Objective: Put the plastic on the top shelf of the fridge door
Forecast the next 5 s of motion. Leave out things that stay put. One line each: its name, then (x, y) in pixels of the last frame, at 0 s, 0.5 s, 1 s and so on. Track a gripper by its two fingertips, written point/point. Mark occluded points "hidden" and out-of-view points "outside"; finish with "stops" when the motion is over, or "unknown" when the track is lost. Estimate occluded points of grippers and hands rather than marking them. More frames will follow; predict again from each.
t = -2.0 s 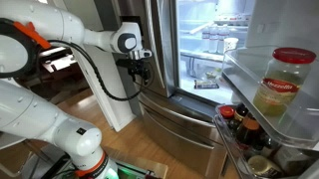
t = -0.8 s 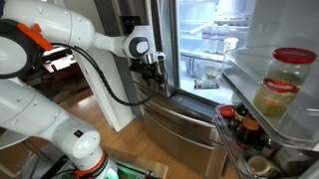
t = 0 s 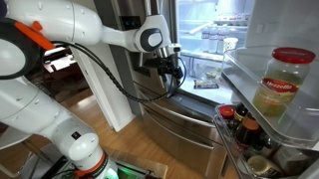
gripper: (179, 84)/(166, 82) (196, 79)/(184, 77) (197, 80)/(185, 77) (201, 82)/(191, 78) (208, 82)/(199, 77) (211, 83)/(203, 78) (211, 87)/(203, 82) (207, 86)/(205, 83) (207, 84)/(207, 84) (206, 82)/(204, 78) (209, 85)/(204, 78)

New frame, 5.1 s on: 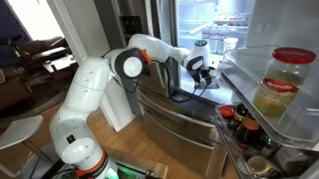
plastic-wrapped snack bar: (206, 85) (206, 85) (204, 84) (202, 82) (203, 79) (202, 72) (201, 64) (203, 53) (209, 37) (219, 34) (224, 33)
gripper: (209, 85)/(204, 78) (209, 84)/(207, 82) (209, 84)/(208, 84) (203, 80)/(203, 80) (204, 74)/(204, 74) (203, 74)/(203, 74) (202, 63)/(202, 63) (200, 48)/(200, 48) (210, 27)/(210, 27) (223, 22)/(223, 22) (233, 20)/(233, 20)

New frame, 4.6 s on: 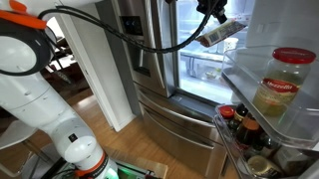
plastic-wrapped snack bar: (221, 33) (225, 33) (225, 38) (232, 42) (241, 41) (247, 45) (246, 65) (243, 73) stops
gripper: (226, 21)/(225, 21) (233, 20)/(233, 20) (233, 24)/(233, 24) (236, 34)/(236, 34) (249, 28)/(248, 28) (254, 24)/(254, 24) (259, 22)/(250, 26) (250, 23)/(232, 33) (247, 20)/(229, 32) (235, 18)/(224, 26) (214, 25)/(211, 29)

